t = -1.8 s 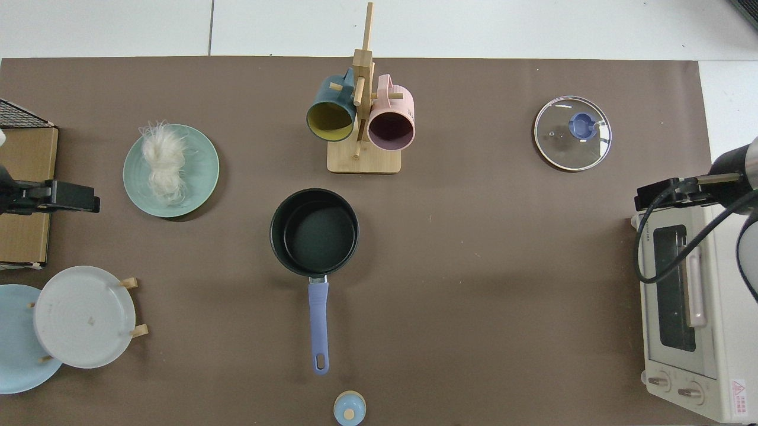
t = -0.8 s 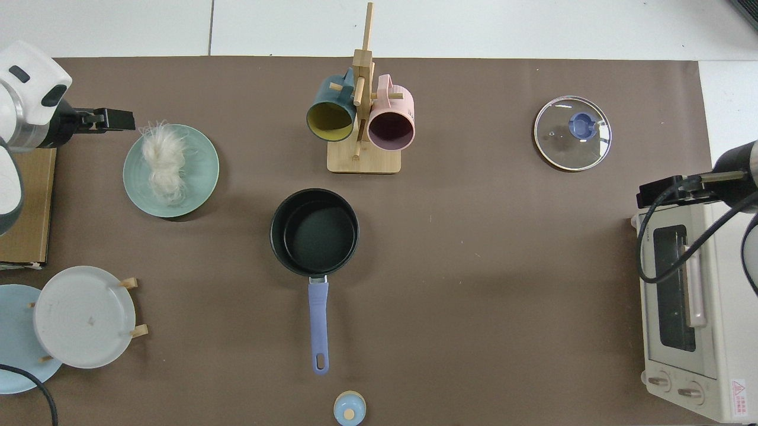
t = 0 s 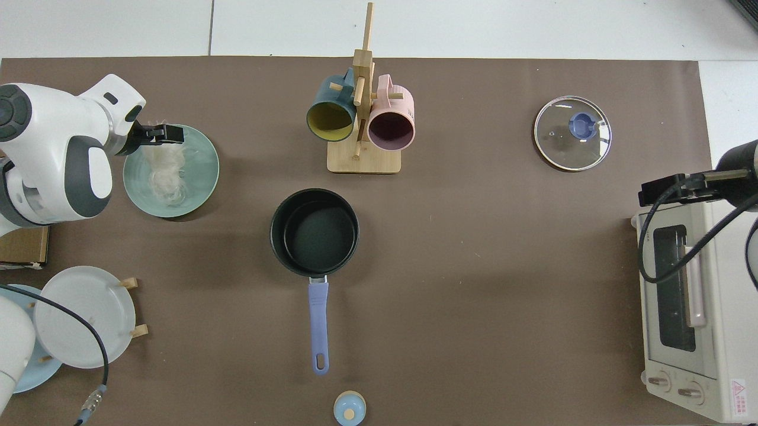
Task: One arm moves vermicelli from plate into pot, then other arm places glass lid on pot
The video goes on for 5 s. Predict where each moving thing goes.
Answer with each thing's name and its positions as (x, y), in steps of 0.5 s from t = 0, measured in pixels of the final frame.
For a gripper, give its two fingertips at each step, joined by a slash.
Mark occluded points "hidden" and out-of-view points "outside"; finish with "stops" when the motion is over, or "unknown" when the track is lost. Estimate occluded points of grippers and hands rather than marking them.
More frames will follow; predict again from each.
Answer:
white vermicelli bundle: (165, 163) (165, 163) (165, 163) (165, 162) (166, 160) (247, 206) (290, 228) (310, 240) (313, 239) (319, 235) (319, 232)
robot's left gripper: (179, 139)/(137, 143) (185, 146)/(144, 149) (191, 148)/(151, 153) (185, 148)/(160, 150) (175, 132)/(150, 132) (258, 173)/(232, 176) (301, 203)/(277, 207) (322, 215)/(300, 217) (333, 221)/(314, 223) (325, 198)/(279, 205) (247, 182)/(190, 187)

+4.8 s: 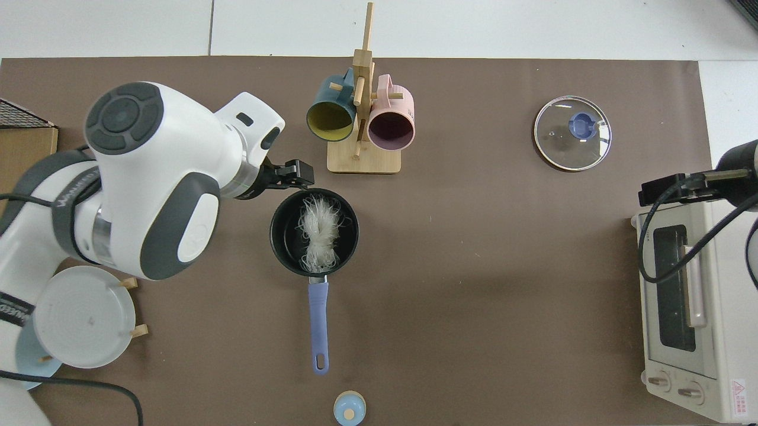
robot's left gripper: (277, 180)/(224, 186) (201, 207)/(140, 203) (154, 206)/(90, 204) (92, 193)/(24, 198) (92, 189)/(28, 196) (77, 187)/(11, 192) (76, 185)/(9, 189) (83, 185)/(16, 188) stops
robot's right gripper: (709, 196)/(647, 199) (709, 196)/(647, 199) (709, 196)/(647, 199) (709, 196)/(647, 199) (704, 195)/(643, 199) (708, 195)/(646, 199) (721, 198)/(657, 202) (716, 169)/(654, 172) (659, 127)/(608, 130) stops

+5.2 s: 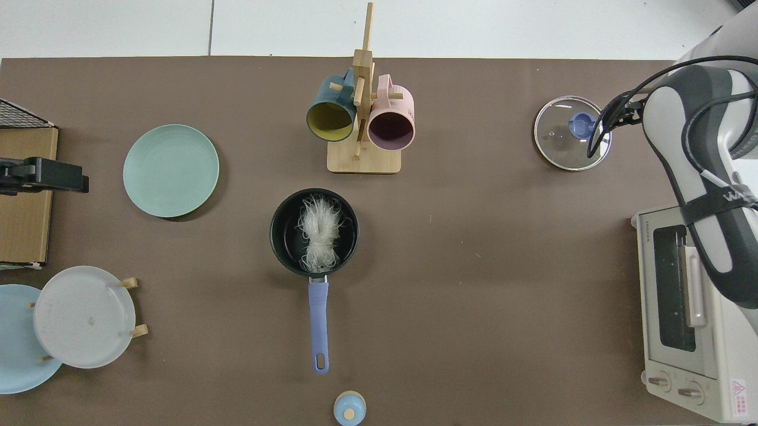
glass lid with blue knob: (572, 134) (572, 134) (572, 134) (572, 134) (573, 134) (577, 129) (587, 132) (596, 157) (531, 200) (439, 229) hidden
robot's right gripper: (656, 125)/(609, 127) (621, 133)/(579, 135) (607, 136)/(568, 139) (607, 129)/(568, 132) (597, 129)/(572, 131) (601, 123)/(575, 125) (624, 135)/(595, 137) (653, 176)/(619, 176) (500, 211)/(464, 209) (409, 235)/(374, 230) (358, 219)/(327, 214)

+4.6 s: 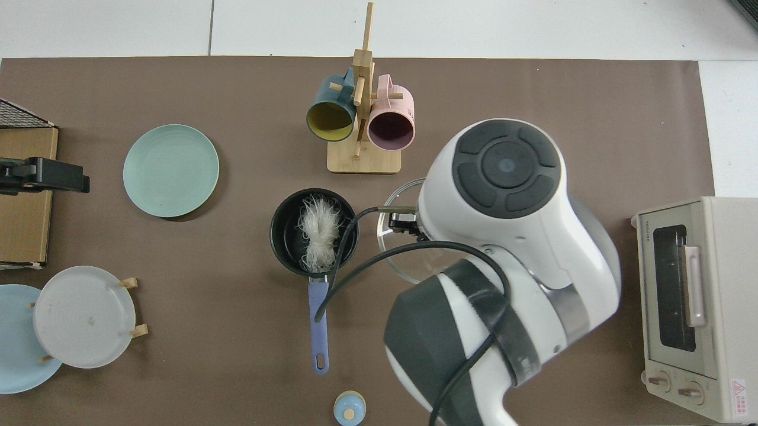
glass lid with blue knob: (435, 231) hidden hidden hidden hidden (315, 226) (315, 232) (315, 232) (315, 232) (315, 232) hidden
robot's right gripper: (398, 233)/(364, 227) (353, 218)/(322, 214) (332, 221)/(302, 218) (329, 221)/(299, 218) (331, 224)/(302, 221) (322, 231)/(292, 229) (325, 233)/(295, 231) (328, 231)/(298, 229) (330, 228)/(300, 226) (337, 227)/(290, 224) (361, 205)/(310, 197)

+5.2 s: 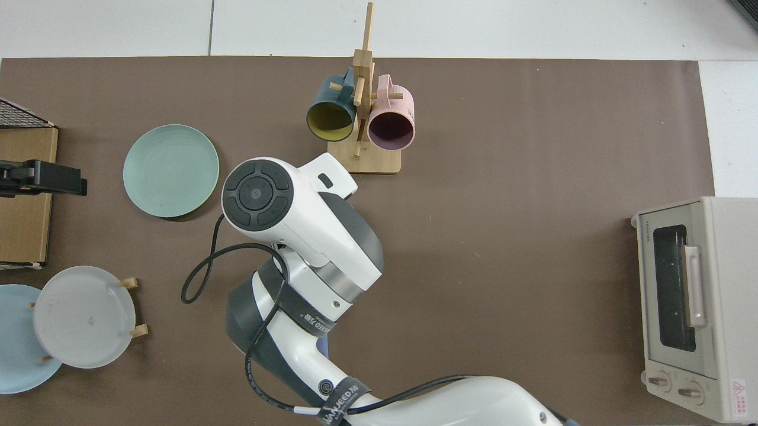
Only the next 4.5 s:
robot's right gripper: (405, 183)/(351, 172) (572, 152)/(513, 144) (647, 158)/(589, 152) (668, 173)/(611, 165) (685, 180)/(626, 172) stops

